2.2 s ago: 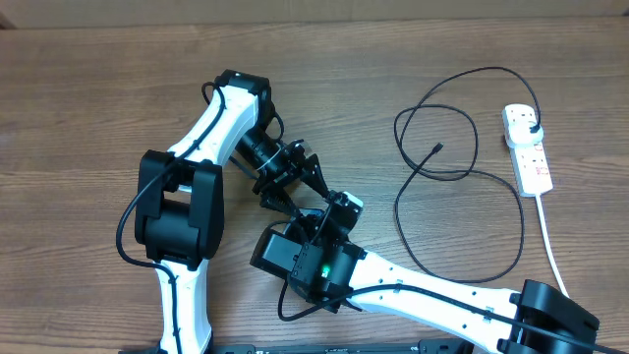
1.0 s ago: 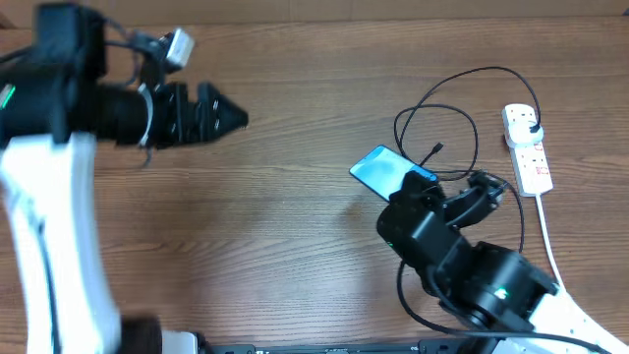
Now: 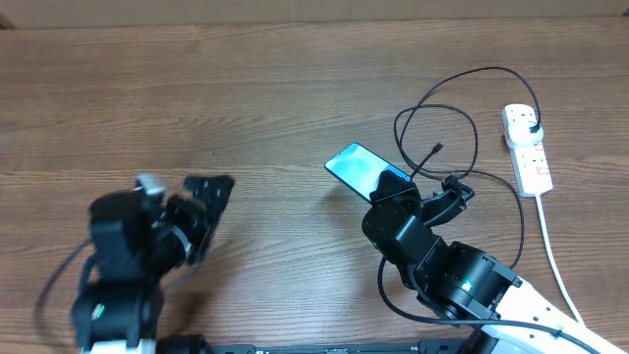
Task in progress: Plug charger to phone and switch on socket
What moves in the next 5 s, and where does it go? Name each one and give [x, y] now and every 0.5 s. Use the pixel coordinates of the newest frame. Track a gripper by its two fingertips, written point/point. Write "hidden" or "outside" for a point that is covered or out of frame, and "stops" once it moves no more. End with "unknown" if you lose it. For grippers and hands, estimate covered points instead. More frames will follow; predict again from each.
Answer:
Galaxy smartphone with blue screen: [367, 173] [342, 179] [317, 186] [298, 190] [296, 185] [293, 179] [288, 201] [293, 213] [296, 216] stops
robot's left gripper: [220, 215]/[233, 175] [282, 195]/[276, 150] [293, 194]/[290, 166] [293, 189]/[291, 170] [295, 182]/[294, 170] [294, 175]/[294, 172] [287, 197]/[287, 196] [290, 209]/[290, 208] [297, 213]/[297, 213] stops
robot's right gripper: [389, 180]/[389, 180] [354, 170]/[354, 170] [324, 186]/[324, 186] [317, 188]/[317, 188] [313, 183]/[313, 183] [309, 180]/[312, 189] [363, 201]/[376, 220] [383, 214]/[410, 248] [384, 198]/[410, 226] [433, 161]/[454, 186] [420, 142]/[438, 159]

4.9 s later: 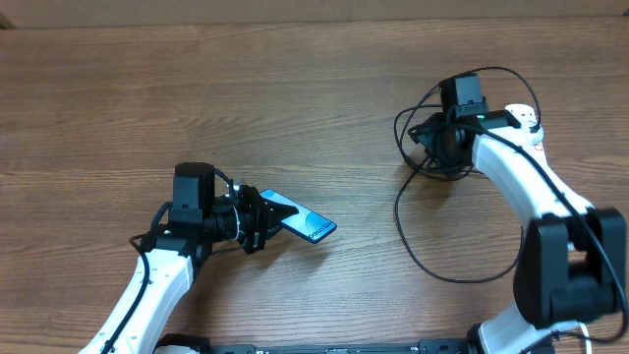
Galaxy smartphone with blue screen: [297, 216] [297, 216] [297, 216] [297, 216] [297, 216] [296, 215] [295, 214] [295, 214] [295, 214] [295, 214] [300, 198]
robot's left gripper: [295, 212]/[295, 211] [295, 212]/[295, 211] [295, 212]/[295, 211] [295, 213]/[295, 211] [295, 213]/[295, 210] [294, 213]/[295, 210] [293, 212]/[294, 210] [293, 212]/[293, 209] [293, 212]/[293, 209] [293, 211]/[293, 210] [301, 191]/[301, 191]
robot's right gripper: [421, 140]/[441, 159] [425, 145]/[442, 161] [430, 143]/[447, 158] [427, 151]/[444, 166] [421, 158]/[435, 171] [422, 164]/[430, 172] [429, 152]/[433, 156] [424, 159]/[435, 167] [418, 164]/[422, 167] [422, 160]/[422, 160] [427, 130]/[427, 130]

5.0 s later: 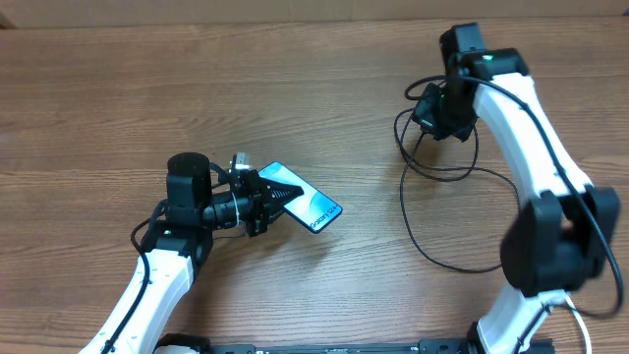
Galaxy smartphone with blue screen: [300, 198] [312, 170] [318, 143] stops
black charging cable plug: hidden [457, 105] [417, 173] [356, 198] [337, 201] [338, 199] [336, 200] [335, 201] [335, 198] stops
robot's left gripper: [301, 191]/[301, 191] [317, 162]/[317, 162] [326, 139]/[326, 138] stops
robot's right gripper: [427, 130]/[427, 130] [447, 145]/[447, 145] [414, 209]/[414, 209] [362, 231]/[362, 231] [346, 231]/[346, 231] [346, 230]/[346, 230] [345, 232]/[345, 232] [345, 231]/[345, 231] [344, 228]/[344, 228] [345, 220]/[345, 220] [340, 223]/[340, 223]

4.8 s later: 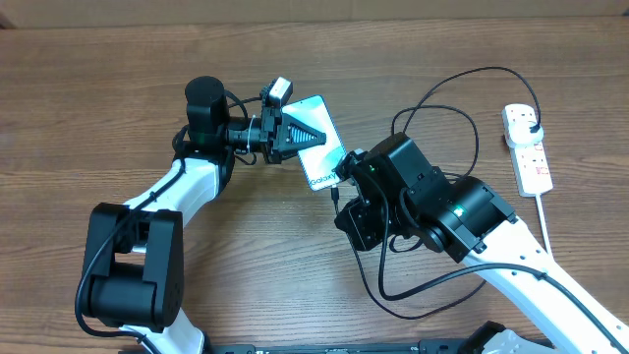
Galaxy smartphone with blue screen: [316, 143] [316, 145] [318, 145] [319, 146] [316, 143] [311, 138] [308, 133] [323, 136] [384, 133] [329, 160] [288, 162]
black charging cable plug: [335, 194] [335, 194] [335, 195] [335, 196] [333, 192] [331, 186] [329, 181] hidden [411, 176] [342, 207] [296, 211]
robot's left gripper: [325, 140]/[325, 140] [325, 142]/[325, 142] [323, 136]/[323, 136] [327, 144]/[327, 143] [327, 144]/[327, 143] [321, 139]/[321, 138] [318, 130]/[318, 130] [336, 134]/[336, 134] [385, 126]/[385, 126] [313, 165]/[314, 164] [293, 155]/[293, 155]
robot's right gripper: [341, 222]/[341, 222] [348, 219]/[348, 219] [346, 208]/[348, 207] [336, 214]/[349, 206] [336, 219]/[339, 217] [332, 204]/[332, 203] [330, 193]/[331, 193] [312, 206]/[356, 182] [426, 215]/[489, 196] [443, 197]/[508, 188] [409, 172]/[472, 168]

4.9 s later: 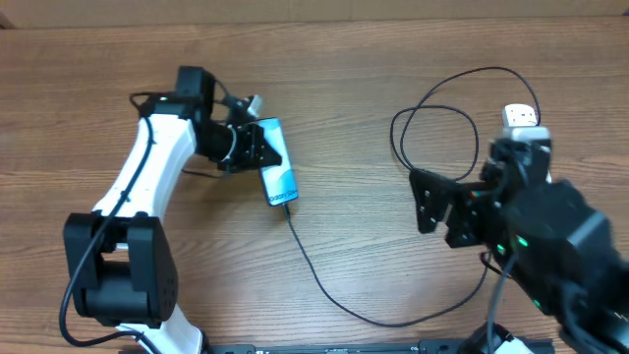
Galaxy smartphone with blue screen: [277, 161] [330, 165] [342, 180] [340, 184] stops
black charging cable plug: [286, 210] [334, 212] [346, 223] [343, 227] [343, 228] [341, 228] [340, 227] stops
robot's left gripper: [281, 159]/[281, 159] [346, 156]/[346, 156] [347, 180]/[349, 180] [343, 182]/[349, 180] [347, 183]/[356, 181] [341, 183]/[354, 179] [340, 183]/[357, 180] [338, 185]/[356, 179] [332, 185]/[356, 177] [334, 182]/[366, 177] [332, 182]/[368, 173]
robot's right gripper: [417, 174]/[480, 169] [406, 181]/[468, 179] [409, 185]/[471, 185] [409, 184]/[471, 185] [393, 179]/[454, 179] [373, 177]/[432, 176] [370, 178]/[429, 177] [370, 178]/[428, 177] [369, 178]/[428, 177] [369, 178]/[428, 177] [358, 177]/[415, 176]

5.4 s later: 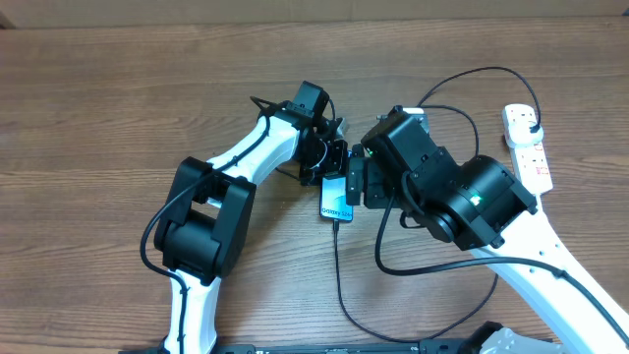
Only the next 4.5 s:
robot's left gripper: [332, 181]/[368, 175] [326, 185]/[364, 176] [307, 189]/[348, 183] [289, 192]/[332, 189] [249, 176]/[294, 177] [193, 113]/[255, 100] outside outside outside/[35, 108] outside
robot's right gripper: [354, 176]/[410, 175] [348, 164]/[404, 166] [364, 148]/[418, 166] [451, 138]/[495, 176] [518, 137]/[550, 187] [532, 143]/[563, 194] [529, 168]/[564, 217] [532, 171]/[567, 221] [586, 172]/[594, 185] [543, 167]/[543, 167]

